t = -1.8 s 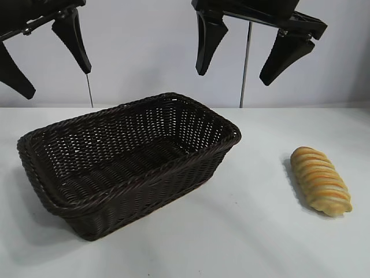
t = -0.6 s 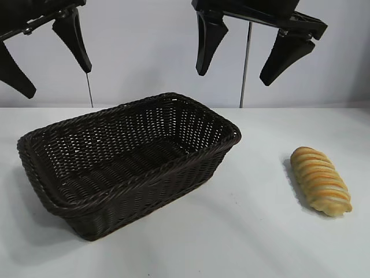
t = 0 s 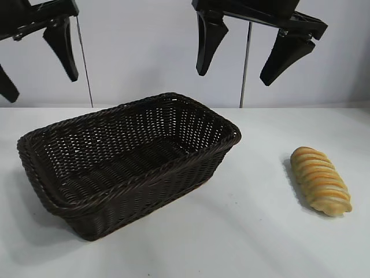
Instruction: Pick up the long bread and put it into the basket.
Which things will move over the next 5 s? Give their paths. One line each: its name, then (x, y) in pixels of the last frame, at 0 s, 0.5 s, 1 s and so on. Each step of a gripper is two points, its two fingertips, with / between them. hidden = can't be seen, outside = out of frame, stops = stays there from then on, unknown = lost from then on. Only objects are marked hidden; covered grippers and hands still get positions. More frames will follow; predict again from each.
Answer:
dark brown wicker basket: (127, 164) (127, 164) (128, 163) (137, 157) (145, 151) (154, 145) (161, 153) (167, 161) (172, 167) stops
left gripper: (15, 101)/(75, 81) (0, 153)/(59, 135) (4, 178)/(67, 152) (24, 171)/(70, 152) (44, 163)/(72, 151) (63, 155)/(74, 151) (73, 160)/(84, 155) (84, 164)/(94, 159) (83, 161)/(103, 154) (52, 129)/(109, 112) (45, 92)/(106, 65)

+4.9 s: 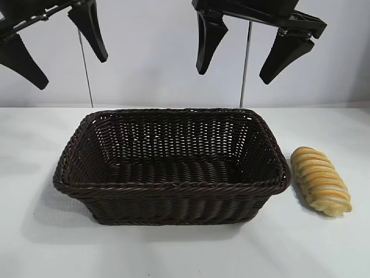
long striped bread: (320, 181) (320, 181) (320, 181) (320, 181) (320, 181) (320, 181) (323, 181) (315, 165) (280, 120) (245, 76) (209, 85)
left gripper: (44, 88)/(105, 61) (47, 105)/(109, 79) (49, 111)/(111, 86) (50, 110)/(112, 84) (52, 108)/(113, 82) stops
right gripper: (201, 73)/(264, 82) (201, 73)/(264, 82) (224, 79)/(288, 82) (260, 106)/(324, 104) (291, 149)/(355, 147) (300, 168)/(358, 165) (312, 179)/(346, 177) (317, 165)/(326, 163) (283, 120)/(291, 117) (250, 76)/(257, 72) (218, 87)/(224, 80)

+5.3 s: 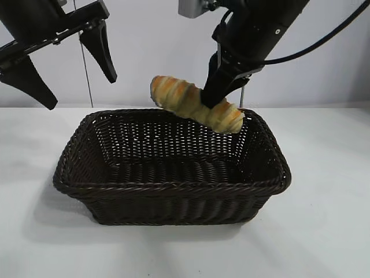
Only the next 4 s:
long striped bread: (197, 105) (192, 137) (189, 152) (183, 163) stops
right gripper: (208, 107)/(214, 99) (201, 138)/(208, 130) (195, 146)/(209, 135) (186, 146)/(213, 130) (206, 101)/(254, 98) (242, 93)/(303, 93) (242, 92)/(306, 96) stops

